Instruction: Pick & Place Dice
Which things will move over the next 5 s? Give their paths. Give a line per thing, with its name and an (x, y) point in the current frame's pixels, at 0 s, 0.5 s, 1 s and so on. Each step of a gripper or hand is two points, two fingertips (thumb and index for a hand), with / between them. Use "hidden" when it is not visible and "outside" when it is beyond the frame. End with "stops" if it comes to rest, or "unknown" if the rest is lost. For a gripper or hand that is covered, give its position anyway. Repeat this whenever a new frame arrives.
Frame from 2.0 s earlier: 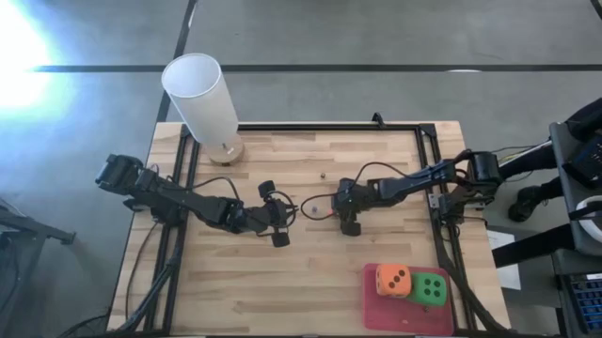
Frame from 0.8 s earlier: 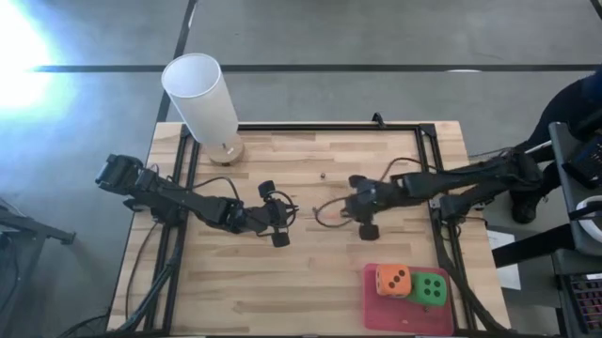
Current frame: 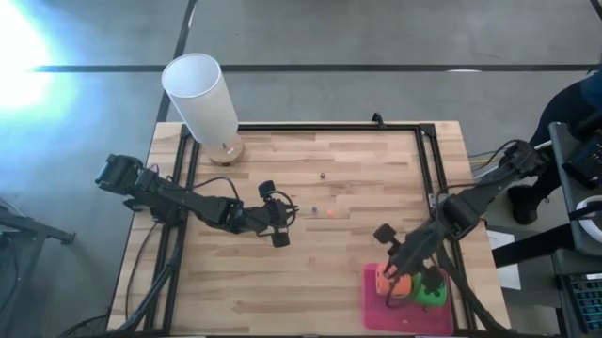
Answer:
robot's right gripper: (388, 277)/(386, 275) (386, 288)/(383, 286) (383, 291)/(378, 287) (384, 290)/(378, 285) (383, 289)/(379, 286) (366, 264)/(364, 261) (347, 229)/(345, 226) (343, 211)/(342, 208) (339, 212)/(338, 206) (332, 216)/(331, 206) (330, 213)/(330, 205)

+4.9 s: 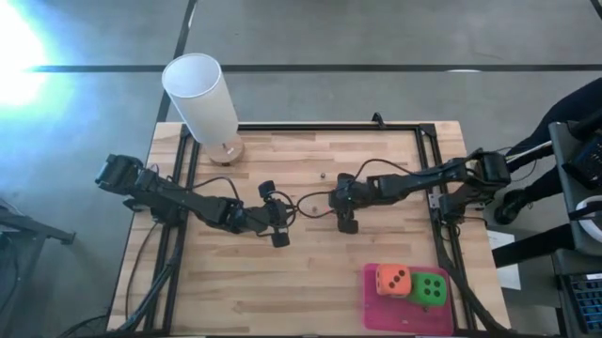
small orange die: (330, 213) (330, 213) (319, 202) (299, 183) (291, 176) stops
small blue-grey die: (314, 209) (314, 209) (314, 209) (314, 209) (314, 209) (314, 209) (314, 209) (314, 209) (314, 209) (317, 209) (330, 216)
robot's right gripper: (330, 212)/(330, 204) (330, 213)/(330, 206) (330, 212)/(330, 205) (328, 211)/(328, 204) (320, 210)/(320, 203) (316, 211)/(317, 203) (314, 214)/(315, 205) (313, 212)/(314, 205) (314, 211)/(314, 206) (314, 210)/(315, 208) (329, 216)/(329, 214)

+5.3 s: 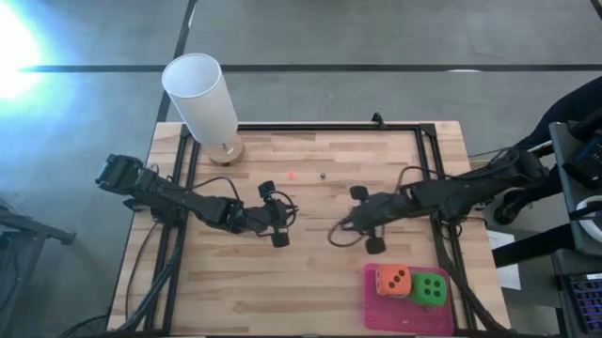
small blue-grey die: (341, 226) (365, 245) (380, 270) (379, 279) (379, 285) (380, 288) (381, 288) hidden hidden hidden (384, 304)
robot's right gripper: (342, 228)/(342, 226) (366, 246)/(365, 243) (381, 273)/(378, 271) (382, 284)/(379, 282) (382, 287)/(379, 285) (382, 291)/(379, 289) (385, 290)/(382, 288) (387, 290)/(381, 287) (387, 289)/(383, 287) (388, 289)/(384, 286) (364, 262)/(362, 260)

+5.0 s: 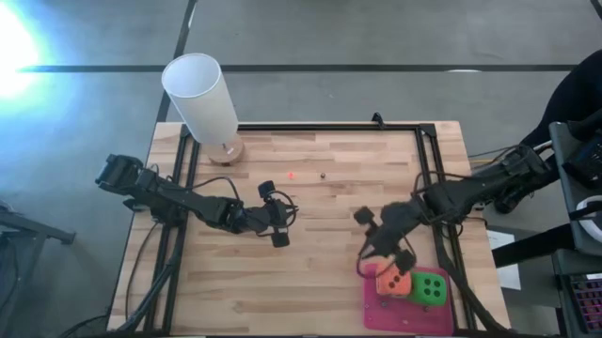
robot's right gripper: (363, 260)/(361, 257) (347, 234)/(345, 231) (332, 202)/(332, 199) (329, 187)/(330, 185) (326, 183)/(327, 180) (324, 184)/(328, 176) (324, 180)/(328, 172) (321, 178)/(324, 171) (319, 172)/(322, 165) stops

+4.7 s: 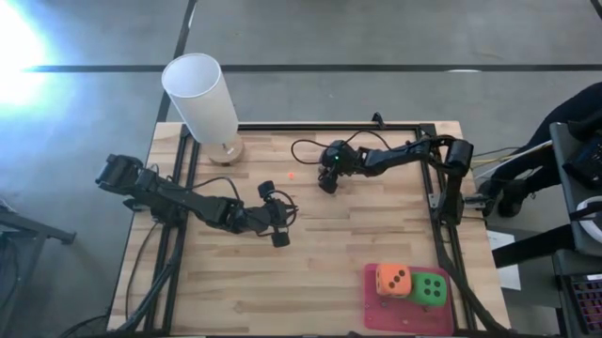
small black die: (323, 176) (323, 176) (323, 176) (325, 170) (350, 191) (368, 233) (380, 276) (377, 285) (377, 288) (379, 291) hidden
robot's right gripper: (319, 170)/(322, 164) (319, 171)/(321, 167) (320, 170)/(320, 168) (322, 169)/(323, 167) (347, 192)/(347, 189) (368, 235)/(366, 231) (382, 278)/(380, 276) (379, 290)/(376, 288) (380, 293)/(377, 291) (385, 297)/(380, 293) (384, 295)/(377, 290)

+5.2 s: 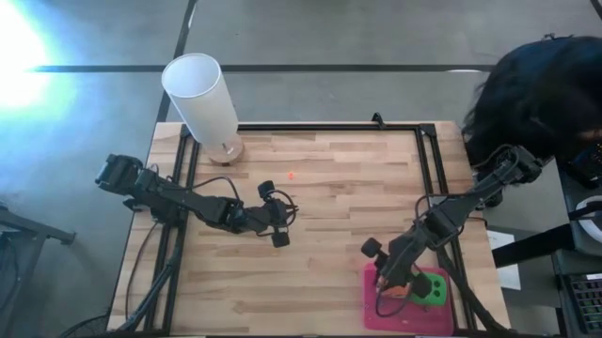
small orange die: (291, 176) (291, 176) (291, 176) (291, 176) (291, 176) (291, 176) (291, 176) (291, 176) (294, 176) (308, 180) (315, 186)
human hand: outside outside outside outside (567, 118)/(557, 130) (580, 94)/(574, 104) outside outside outside outside outside
robot's left gripper: (297, 207)/(298, 209) (297, 207)/(298, 209) (297, 207)/(298, 209) (289, 198)/(291, 199) (281, 178)/(282, 179) (287, 175)/(289, 176) (286, 178)/(288, 179) (285, 172)/(286, 173) (288, 174)/(290, 175) (308, 179)/(310, 180) (311, 180)/(312, 181)
robot's right gripper: (381, 292)/(375, 287) (382, 290)/(377, 286) (377, 288)/(373, 285) (356, 244)/(355, 242) (349, 230)/(348, 227) stops

